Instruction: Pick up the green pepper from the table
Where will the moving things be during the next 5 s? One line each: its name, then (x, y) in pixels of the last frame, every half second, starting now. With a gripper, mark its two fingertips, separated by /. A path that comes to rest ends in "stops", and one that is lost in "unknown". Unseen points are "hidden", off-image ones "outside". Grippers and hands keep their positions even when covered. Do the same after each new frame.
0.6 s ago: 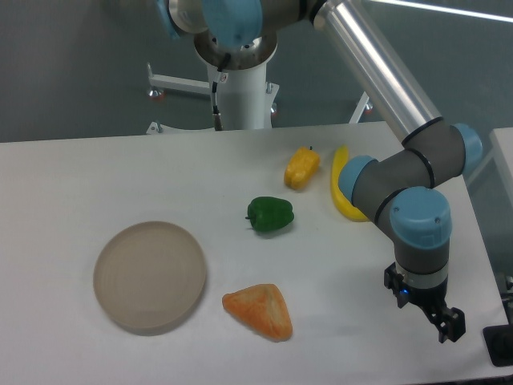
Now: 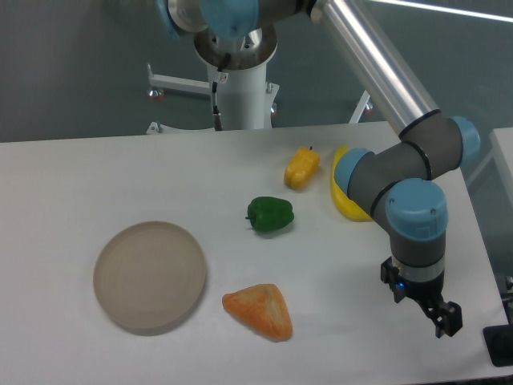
green bell pepper: (270, 214) (270, 214) (270, 214) (270, 214) (270, 214) (270, 214) (271, 215) (272, 215) (282, 222) (302, 232) (312, 234)
gripper: (441, 333)/(402, 301) (435, 328)/(396, 296) (406, 284)/(371, 251) (323, 239)/(300, 204) (286, 223)/(269, 187) (283, 225)/(267, 190) (280, 225)/(265, 190) (278, 221)/(268, 200) (289, 227)/(280, 210) (319, 241)/(306, 223) (326, 240)/(312, 222)

